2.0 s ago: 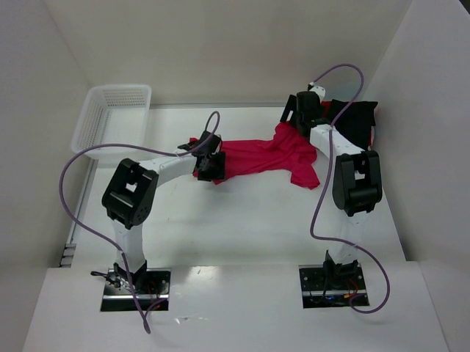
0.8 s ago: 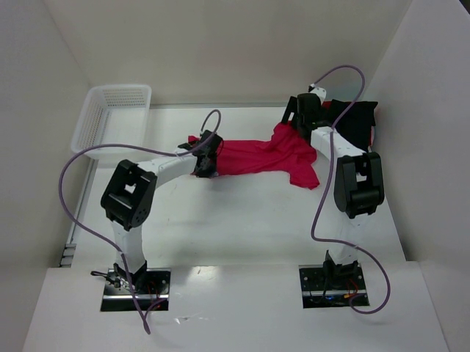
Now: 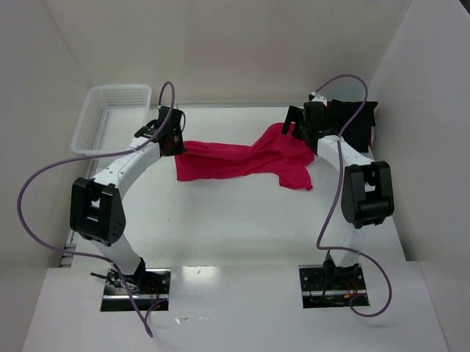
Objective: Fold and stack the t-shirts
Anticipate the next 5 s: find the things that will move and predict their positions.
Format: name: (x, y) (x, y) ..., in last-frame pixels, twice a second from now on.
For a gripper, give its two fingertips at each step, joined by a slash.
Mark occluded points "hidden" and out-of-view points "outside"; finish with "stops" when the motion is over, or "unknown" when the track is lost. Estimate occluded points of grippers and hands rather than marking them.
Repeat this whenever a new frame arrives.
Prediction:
crimson t-shirt: (252, 158) (242, 159) stops
robot's left gripper: (177, 151)/(177, 151) (160, 148)/(160, 148) (154, 149)/(154, 149) stops
robot's right gripper: (285, 128)/(306, 133) (283, 134)/(303, 139) (280, 139)/(296, 142) (281, 147)/(296, 149) (289, 149)/(305, 153) (285, 150)/(299, 154) (285, 136)/(299, 140) (282, 141)/(293, 144) (281, 135)/(289, 137) (282, 135)/(295, 139) (282, 130)/(289, 132)

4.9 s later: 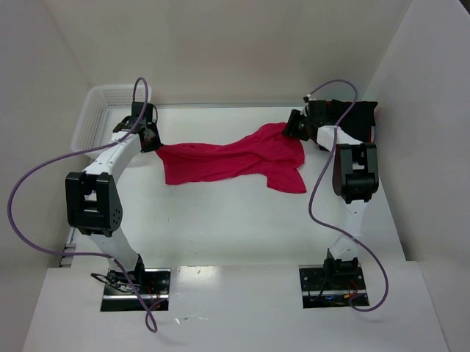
crimson t-shirt: (240, 158) (240, 158) (235, 136) (232, 102) (223, 109) (221, 142) (230, 178) (238, 176) (237, 171) stops
robot's left gripper: (155, 149)/(155, 149) (156, 148)/(156, 148) (135, 115)/(135, 115) (118, 81)/(118, 81) (90, 65)/(90, 65) (58, 94)/(58, 94) (125, 126)/(125, 126) (147, 133)/(147, 133) (154, 116)/(154, 116) (155, 117)/(155, 117) (156, 123)/(156, 123)
robot's right gripper: (282, 133)/(291, 135) (285, 130)/(285, 130) (299, 75)/(299, 75) (321, 42)/(321, 42) (349, 58)/(349, 58) (377, 76)/(377, 76) (329, 107)/(329, 107) (310, 128)/(310, 128) (302, 113)/(302, 113) (300, 116)/(300, 116) (298, 119)/(298, 119)

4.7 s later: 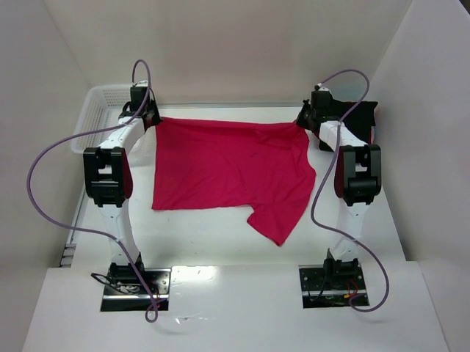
robot's left gripper: (156, 119)/(156, 119) (157, 124)/(157, 124) (159, 126)/(159, 126) (159, 125)/(159, 125) (160, 125)/(160, 125) (160, 125)/(160, 125) (160, 125)/(160, 125) (160, 125)/(160, 125) (160, 124)/(160, 124) (157, 124)/(157, 124) (155, 130)/(155, 130)
robot's right gripper: (298, 121)/(298, 121) (299, 113)/(299, 113) (294, 116)/(297, 117) (284, 118)/(302, 125) (278, 128)/(293, 133) (279, 131)/(293, 137) (282, 130)/(295, 135) (283, 132)/(289, 134) (287, 134)/(287, 134) (297, 108)/(297, 108) (297, 127)/(297, 127)

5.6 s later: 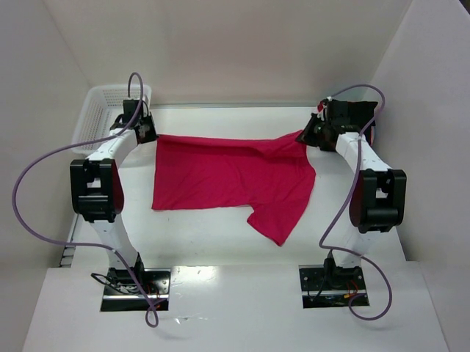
robot's left gripper: (154, 137)/(154, 137) (155, 149)/(155, 149) (157, 160)/(157, 160) (156, 163)/(156, 163) (151, 160)/(163, 157) (165, 128)/(169, 127) (175, 132)/(177, 131) (177, 138)/(177, 138) (170, 145)/(170, 145) (166, 149)/(166, 149) (172, 148)/(172, 148)
robot's right gripper: (297, 139)/(297, 139) (295, 155)/(295, 155) (295, 161)/(295, 161) (297, 163)/(297, 163) (293, 161)/(303, 167) (294, 128)/(306, 134) (293, 133)/(306, 139) (295, 140)/(305, 145) (295, 142)/(304, 147) (295, 144)/(304, 148) (299, 147)/(302, 148)

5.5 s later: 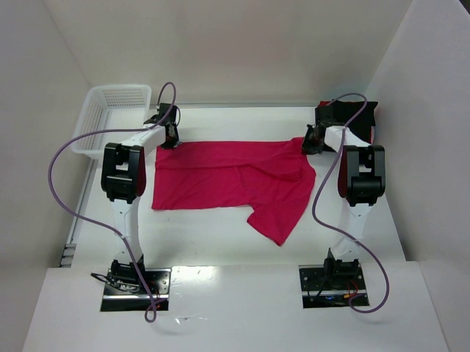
robot's left gripper: (172, 148)/(172, 148) (172, 147)/(172, 147) (172, 147)/(172, 147) (173, 147)/(173, 147) (173, 147)/(173, 147) (173, 147)/(173, 147) (174, 146)/(174, 146) (174, 146)/(174, 146) (181, 145)/(188, 144) (186, 144)/(194, 142) (185, 141)/(193, 140)
robot's right gripper: (303, 153)/(303, 153) (308, 152)/(308, 152) (300, 151)/(310, 155) (297, 161)/(305, 165) (296, 168)/(298, 169) (300, 167)/(300, 167) (302, 173)/(302, 173) (299, 153)/(309, 158) (298, 140)/(298, 140) (301, 157)/(302, 157) (307, 158)/(309, 158)

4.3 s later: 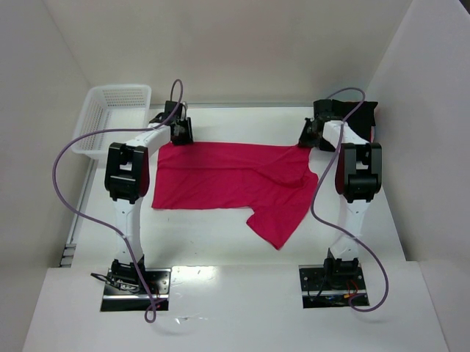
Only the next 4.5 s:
crimson t-shirt: (239, 183) (240, 183) (242, 183) (242, 183) (242, 183) (245, 178) (247, 173) stops
robot's left gripper: (186, 144)/(193, 143) (186, 143)/(194, 142) (183, 141)/(189, 140) (183, 143)/(184, 142) (182, 147)/(182, 147) (183, 142)/(183, 142) (181, 131)/(181, 131) (177, 130)/(177, 130) (183, 155)/(183, 155) (180, 151)/(193, 148)
robot's right gripper: (299, 146)/(300, 146) (303, 159)/(304, 159) (305, 150)/(309, 151) (304, 153)/(305, 153) (302, 152)/(302, 152) (299, 143)/(299, 143) (297, 133)/(297, 133) (297, 136)/(297, 136) stops

